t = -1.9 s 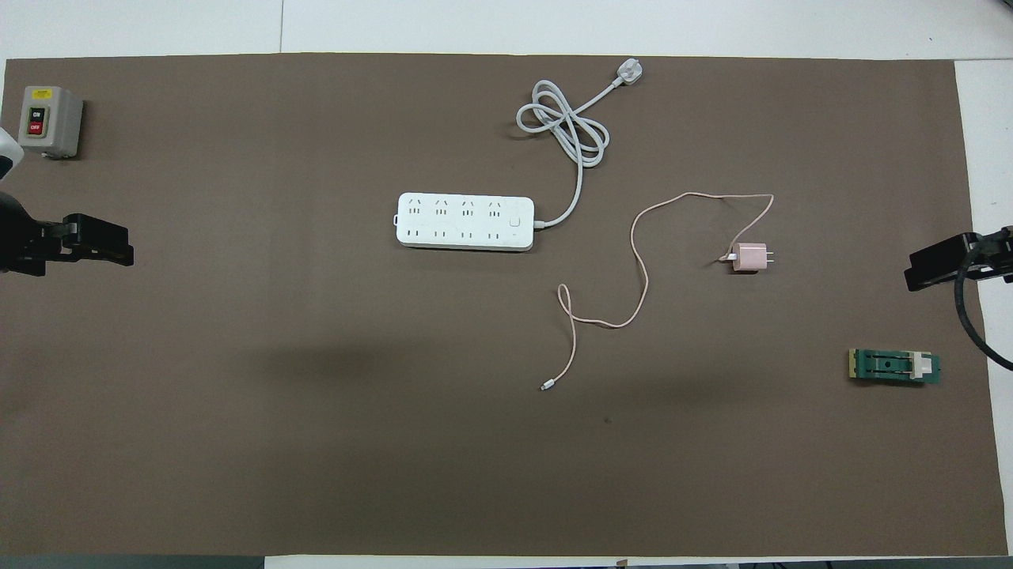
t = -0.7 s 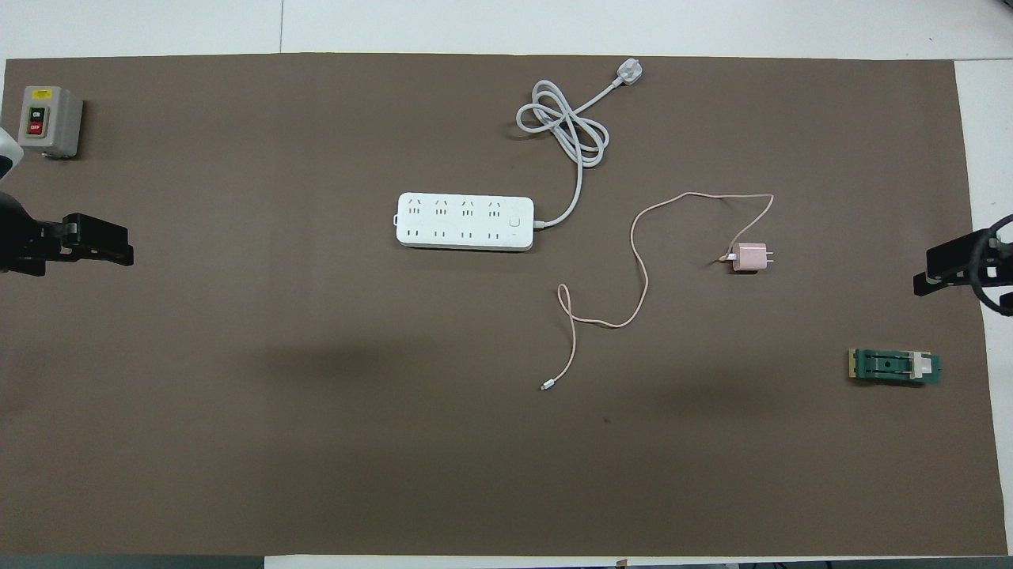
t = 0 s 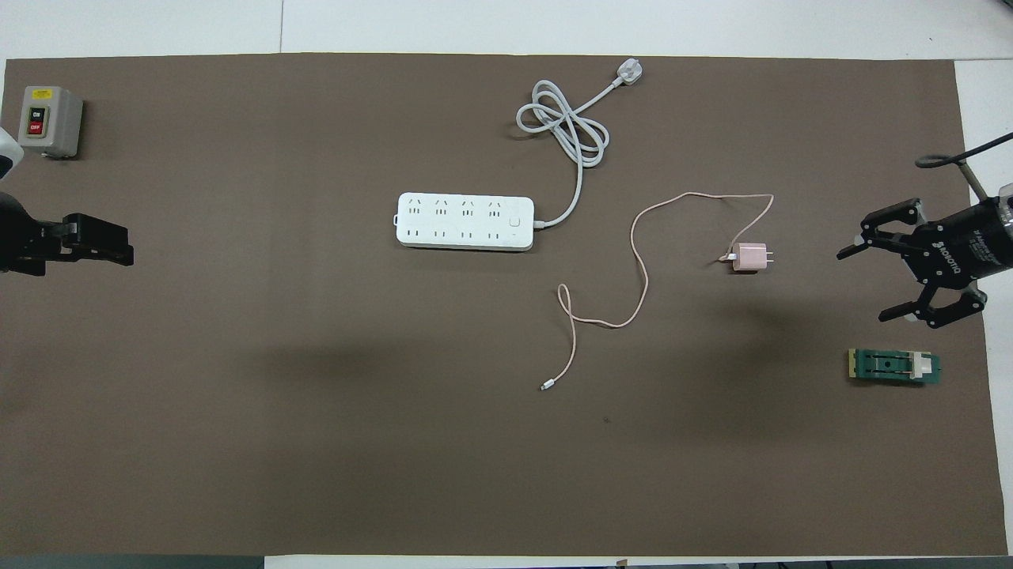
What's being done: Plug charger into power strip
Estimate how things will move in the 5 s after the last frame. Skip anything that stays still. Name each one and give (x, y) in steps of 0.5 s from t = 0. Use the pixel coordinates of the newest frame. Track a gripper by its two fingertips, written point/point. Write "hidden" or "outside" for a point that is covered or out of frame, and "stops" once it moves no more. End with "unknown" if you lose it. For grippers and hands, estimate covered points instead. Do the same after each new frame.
pink charger with cable: (750, 256) (750, 256) (750, 256) (750, 256) (750, 256) (750, 256) (743, 254) (715, 240) (617, 228) (516, 241) (458, 250)
robot's left gripper: (123, 255)/(39, 266) (123, 256)/(39, 266) (126, 263)/(42, 273) (166, 265)/(92, 272) (232, 272)/(196, 282) (295, 250)/(286, 269) (348, 243)/(356, 264) (409, 240)/(420, 264) (409, 236)/(422, 256) (404, 236)/(418, 252) (417, 244)/(428, 258)
robot's right gripper: (881, 313)/(841, 256) (820, 292)/(798, 235) (791, 277)/(779, 222) (763, 280)/(752, 227) (755, 286)/(744, 234) (743, 271)/(739, 243) (741, 270)/(736, 243) (694, 250)/(688, 220) (606, 244)/(598, 210) (509, 259)/(502, 224) (456, 272)/(450, 235)

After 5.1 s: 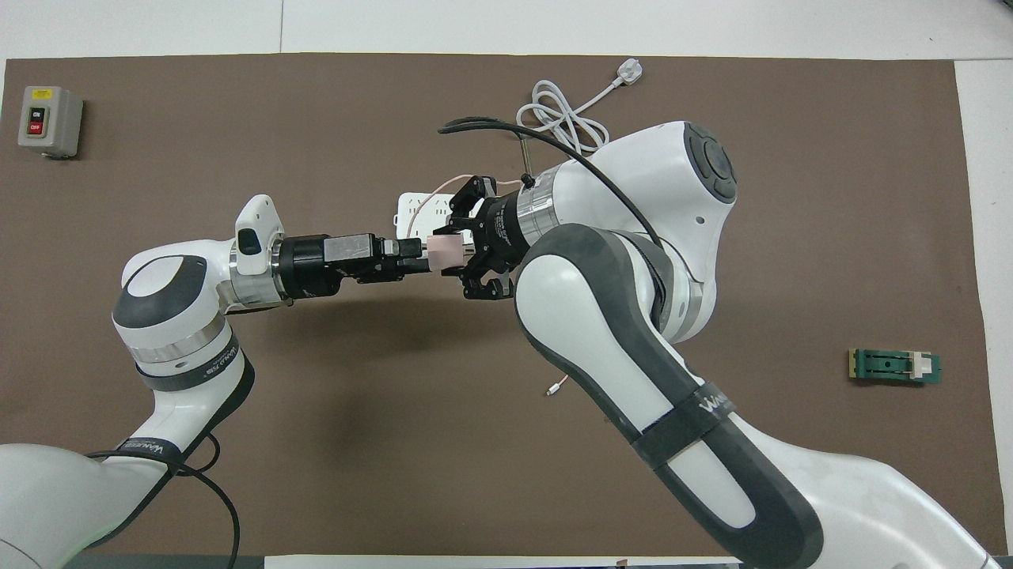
pink charger with cable: (446, 251) (445, 244) (447, 240) (448, 238) (447, 236) (445, 234) (443, 232) (428, 223) (361, 233) (242, 274) (180, 275)
robot's left gripper: (418, 246)/(429, 261) (417, 249)/(429, 264) (429, 254)/(438, 268) (434, 240)/(442, 253) (438, 228)/(444, 242) (452, 234)/(455, 241) (453, 234)/(455, 239) (432, 220)/(434, 225) (377, 213)/(377, 221) (259, 272)/(250, 280) (185, 275)/(169, 283)
robot's right gripper: (447, 271)/(440, 235) (445, 263)/(439, 228) (447, 260)/(442, 225) (447, 258)/(442, 223) (447, 257)/(442, 222) (446, 256)/(441, 220) (446, 256)/(441, 217) (474, 250)/(470, 181) (559, 219)/(552, 146) (647, 236)/(609, 172) (785, 224)/(715, 204)

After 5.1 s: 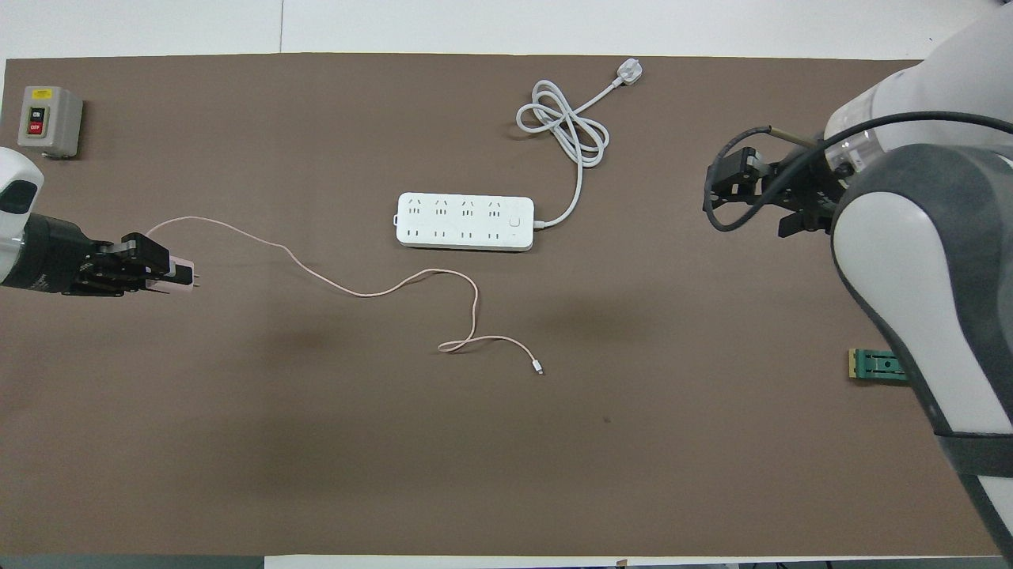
pink charger with cable: (171, 275) (159, 275) (212, 263) (296, 239) (358, 226) (381, 220) hidden hidden hidden hidden hidden
robot's left gripper: (184, 274)/(168, 283) (187, 267)/(168, 282) (205, 247)/(190, 266) (309, 227)/(301, 248) (370, 212)/(368, 232) (383, 208)/(382, 227) (414, 229)/(414, 248) (405, 233)/(405, 252) (405, 222)/(405, 242) stops
robot's right gripper: (806, 218)/(734, 206) (927, 242)/(844, 255) (962, 276)/(873, 291) (988, 278)/(898, 287) (989, 281)/(900, 291) (991, 282)/(901, 291) (990, 282)/(900, 292) stops

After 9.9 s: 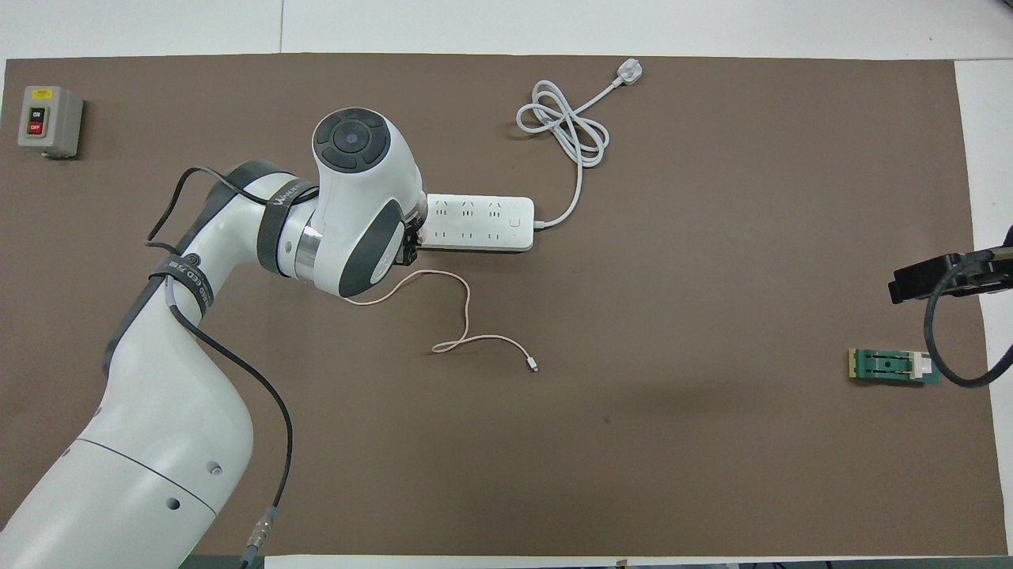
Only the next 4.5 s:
robot's left gripper: (415, 224)/(414, 242) (419, 216)/(414, 261) (377, 185)/(363, 247) (281, 161)/(243, 220) (117, 193)/(46, 232) (68, 274)/outside (69, 276)/outside (87, 285)/outside (106, 296)/(19, 303) (107, 301)/(20, 307)

